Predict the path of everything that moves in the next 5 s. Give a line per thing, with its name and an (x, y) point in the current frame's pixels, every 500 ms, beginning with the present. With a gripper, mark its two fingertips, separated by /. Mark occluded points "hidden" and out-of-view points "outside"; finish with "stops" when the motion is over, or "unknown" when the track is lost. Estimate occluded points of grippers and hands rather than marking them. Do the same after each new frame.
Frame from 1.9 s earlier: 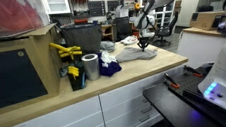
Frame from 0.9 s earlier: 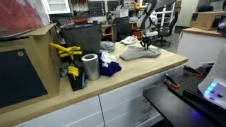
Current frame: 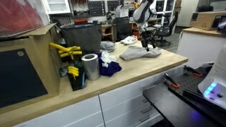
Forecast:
grey cloth: (140, 53) (140, 53) (140, 53) (140, 53) (140, 53) (140, 53) (142, 54) (147, 55) (148, 58) stops
gripper: (154, 48)/(148, 51) (161, 51)/(159, 56) (155, 54)/(155, 60) (153, 52)/(152, 58) (154, 54)/(154, 56) (153, 58)/(152, 58) (155, 53)/(155, 53) (159, 45)/(159, 45) (159, 43)/(159, 42) (154, 44)/(152, 43) (148, 45)/(147, 46)

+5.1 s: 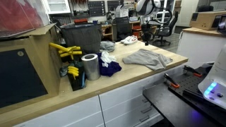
grey cloth: (148, 59) (148, 59) (148, 59) (148, 59) (148, 59) (146, 58) (144, 56) stops
gripper: (147, 46)/(146, 46) (148, 49)/(148, 49) (148, 52)/(148, 52) (144, 51)/(144, 51) (143, 52)/(143, 52) (140, 50)/(140, 50) (137, 49)/(137, 49) (136, 46)/(136, 46) (134, 45)/(134, 45) (140, 48)/(137, 50) (145, 51)/(141, 54)

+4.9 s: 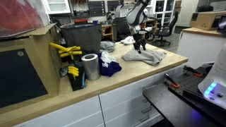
grey cloth: (144, 55) (144, 55) (144, 55) (144, 55) (144, 55) (144, 55) (144, 55) (145, 56) (146, 59) stops
gripper: (144, 50)/(140, 53) (147, 53)/(143, 58) (148, 56)/(143, 60) (150, 57)/(144, 62) (150, 60)/(147, 62) (150, 62)/(150, 62) (148, 60)/(147, 60) (150, 50)/(149, 49) (156, 46)/(152, 43) (150, 43)/(145, 42) (148, 43)/(145, 44)

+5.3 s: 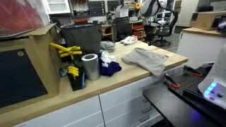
gripper: (150, 45)/(149, 46) (155, 49)/(155, 49) (158, 53)/(158, 53) (159, 56)/(159, 56) (164, 56)/(164, 56) (169, 55)/(168, 55) (168, 52)/(168, 53) (156, 49)/(156, 49) (145, 52)/(145, 52) (138, 55)/(134, 56) (135, 55)/(127, 56)

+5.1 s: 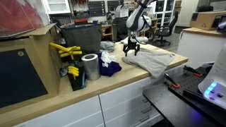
grey cloth: (149, 61) (149, 61) (149, 61) (148, 61) (147, 59) (146, 59) (144, 59) (143, 59) stops
gripper: (135, 56)/(126, 56) (132, 60)/(126, 60) (129, 60)/(127, 60) (127, 59)/(127, 59) (127, 56)/(127, 56) (126, 56)/(125, 56) (122, 55)/(121, 55) (124, 51)/(119, 51) (133, 44)/(128, 44) (138, 45)/(137, 45) (141, 49)/(141, 49)

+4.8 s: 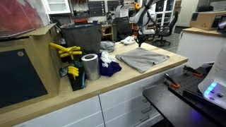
gripper: (140, 47)/(140, 47) (141, 50)/(141, 50) (141, 49)/(141, 49) (143, 48)/(143, 48) (141, 47)/(141, 47) (139, 49)/(139, 49) (144, 49)/(143, 49) (146, 48)/(146, 48) (142, 47)/(139, 48) (137, 51)/(130, 52) (132, 53)/(125, 53)

